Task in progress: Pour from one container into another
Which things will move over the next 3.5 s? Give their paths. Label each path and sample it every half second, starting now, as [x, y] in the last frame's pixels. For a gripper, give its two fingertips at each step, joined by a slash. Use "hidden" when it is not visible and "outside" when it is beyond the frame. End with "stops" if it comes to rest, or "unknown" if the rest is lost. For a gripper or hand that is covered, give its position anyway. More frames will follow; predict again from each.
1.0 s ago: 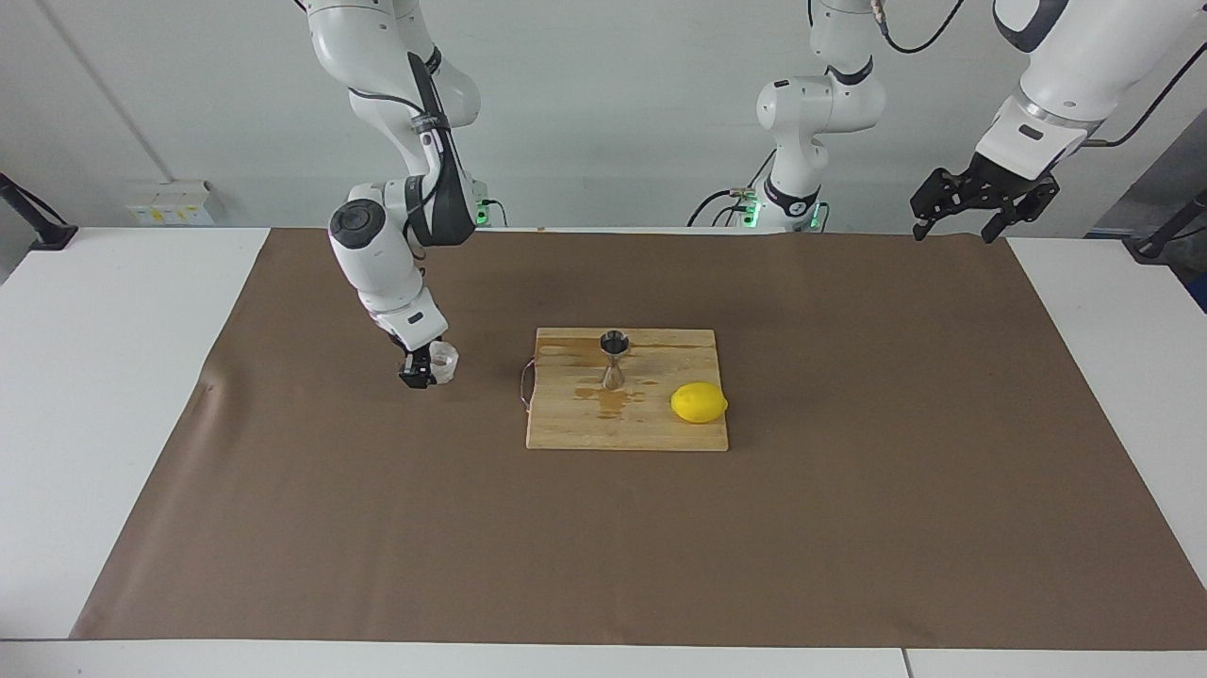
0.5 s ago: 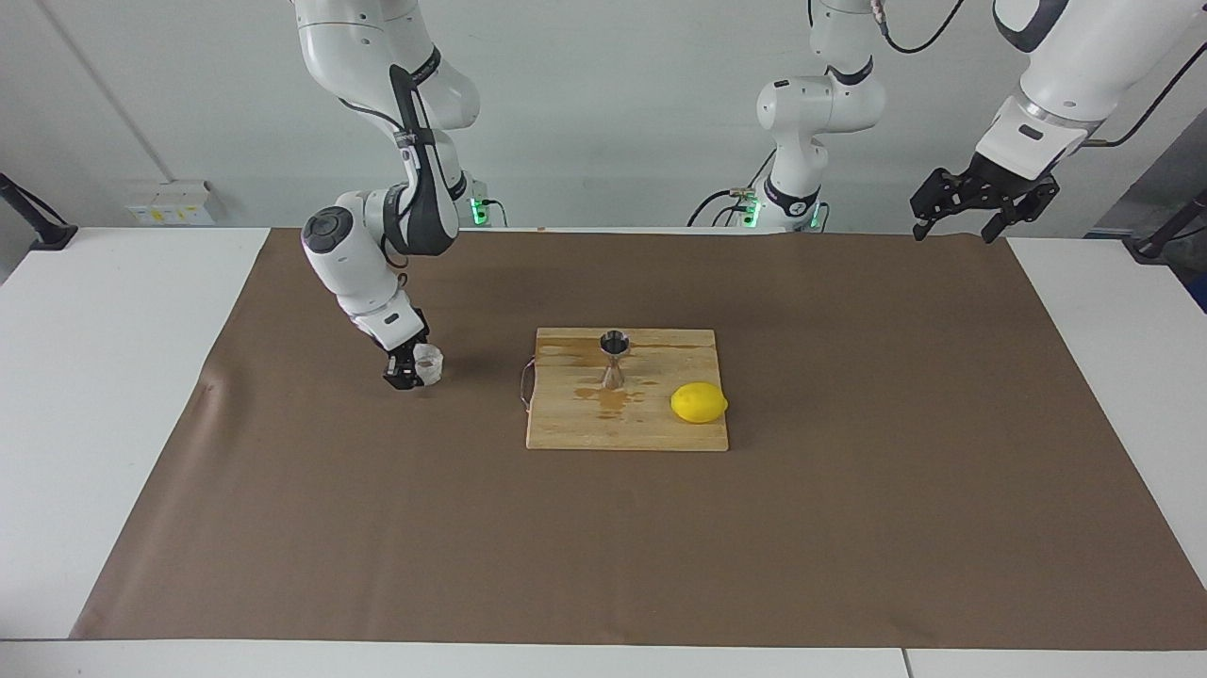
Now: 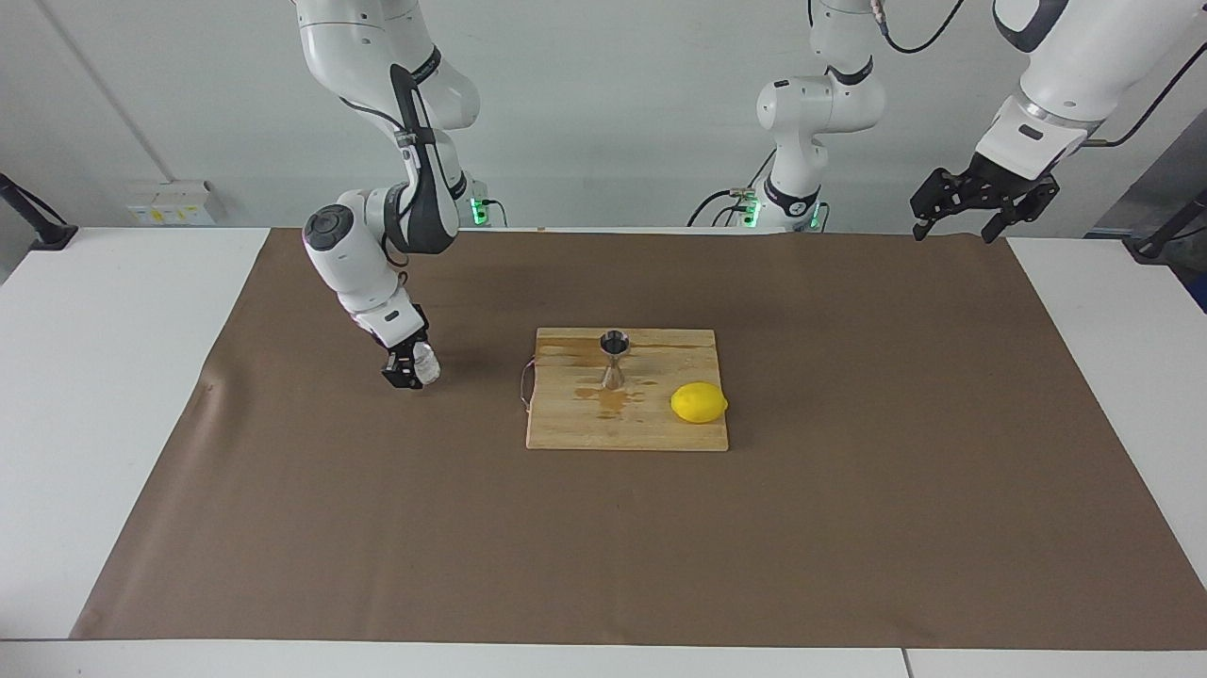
robot's right gripper: [418, 387]/[427, 356] [412, 387]/[425, 348] [401, 347]/[424, 305] [349, 302]/[398, 266] [318, 298]/[384, 275] [330, 277]/[393, 285] [332, 261]/[392, 273] [326, 265]/[388, 274]

